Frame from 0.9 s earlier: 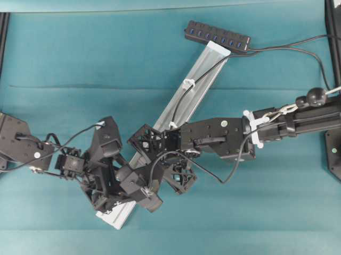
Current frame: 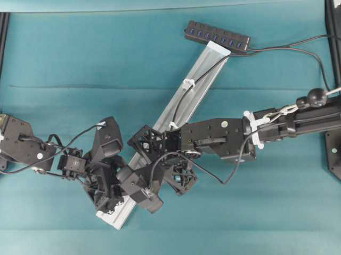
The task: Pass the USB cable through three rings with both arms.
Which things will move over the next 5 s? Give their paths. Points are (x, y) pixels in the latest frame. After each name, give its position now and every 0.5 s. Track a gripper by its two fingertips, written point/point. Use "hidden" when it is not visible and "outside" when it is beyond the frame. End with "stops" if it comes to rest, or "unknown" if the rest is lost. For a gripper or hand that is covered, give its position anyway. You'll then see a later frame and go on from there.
black USB cable: (214, 66) (214, 66) (214, 66) (214, 66) (210, 67) (206, 72) (200, 77) (196, 81) (193, 83) (192, 86) (191, 88)
robot's left gripper: (143, 182)/(144, 189) (142, 182)/(144, 189) (142, 182)/(144, 188) (141, 183)/(142, 187) (129, 185)/(130, 188) (115, 184)/(116, 187) (101, 181)/(102, 184) (92, 178)/(93, 181) (89, 176)/(89, 179) (89, 176)/(89, 179) (88, 164)/(90, 191)
robot's right gripper: (148, 174)/(144, 169) (147, 173)/(144, 168) (151, 175)/(143, 166) (160, 179)/(139, 155) (163, 161)/(145, 136) (163, 151)/(151, 121) (167, 148)/(157, 117) (181, 149)/(174, 116) (178, 148)/(171, 115) (175, 147)/(168, 114) (174, 147)/(167, 114)

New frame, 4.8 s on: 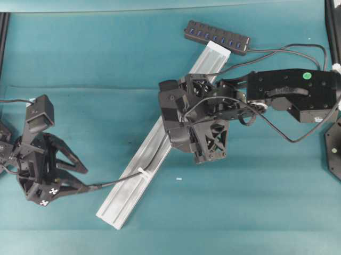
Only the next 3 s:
robot's left gripper: (88, 166)/(90, 190) (89, 157)/(88, 187) (88, 119)/(84, 157) (77, 87)/(74, 128) (62, 74)/(59, 119) (54, 70)/(48, 114) (54, 76)/(46, 121)
robot's right gripper: (175, 148)/(168, 114) (172, 146)/(166, 112) (197, 123)/(193, 86) (225, 108)/(227, 69) (240, 102)/(242, 65) (251, 105)/(252, 68) (259, 98)/(259, 63)

